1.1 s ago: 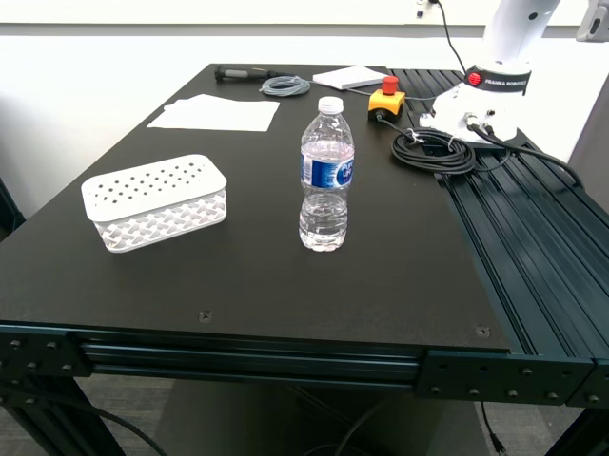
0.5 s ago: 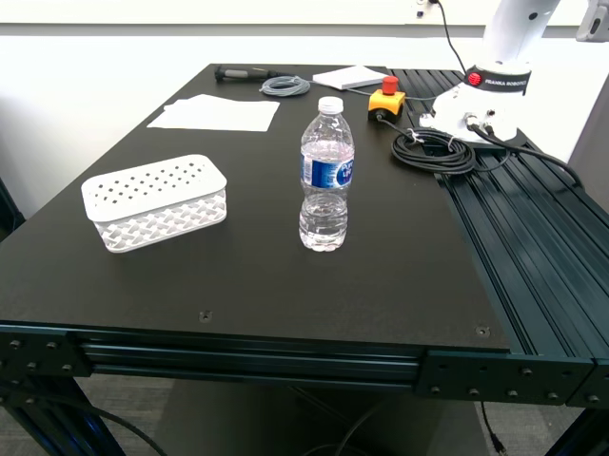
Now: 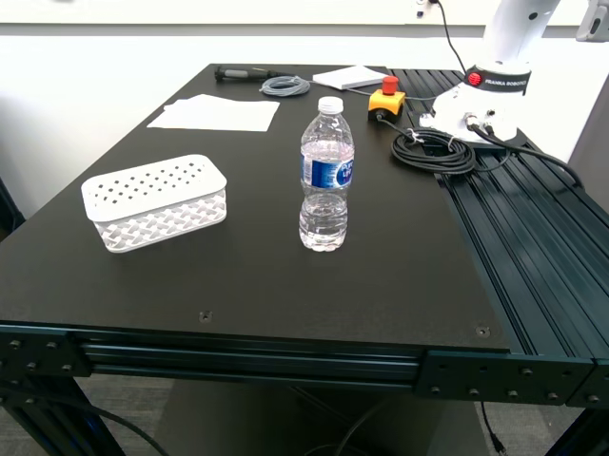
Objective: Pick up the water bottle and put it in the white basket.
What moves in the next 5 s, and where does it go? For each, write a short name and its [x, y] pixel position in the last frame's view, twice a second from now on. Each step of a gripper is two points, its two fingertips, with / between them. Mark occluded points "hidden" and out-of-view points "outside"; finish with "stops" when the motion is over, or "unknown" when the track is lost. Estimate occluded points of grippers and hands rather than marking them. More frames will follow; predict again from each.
clear water bottle with blue label: [326, 177] [326, 177] [326, 177] [328, 177] [332, 179] [333, 180] [319, 170] [255, 152] [167, 132] [128, 144] [129, 155]
black robot gripper: outside [245, 92]/[245, 85] [272, 124]/[270, 113] [294, 135]/[291, 122] [308, 117]/[304, 103] [338, 119]/[330, 102] [337, 124]/[326, 107] [277, 109]/[269, 95] [195, 92]/[188, 80] [162, 94]/[155, 84] [164, 73]/[158, 66]

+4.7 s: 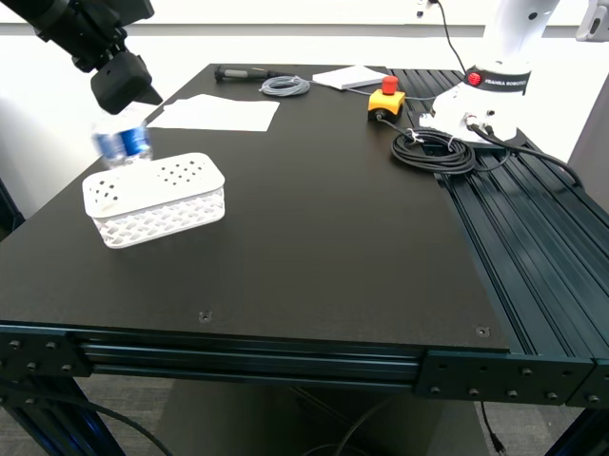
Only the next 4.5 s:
black robot gripper: [162, 101]/[154, 91] [166, 54]/[160, 48] stops

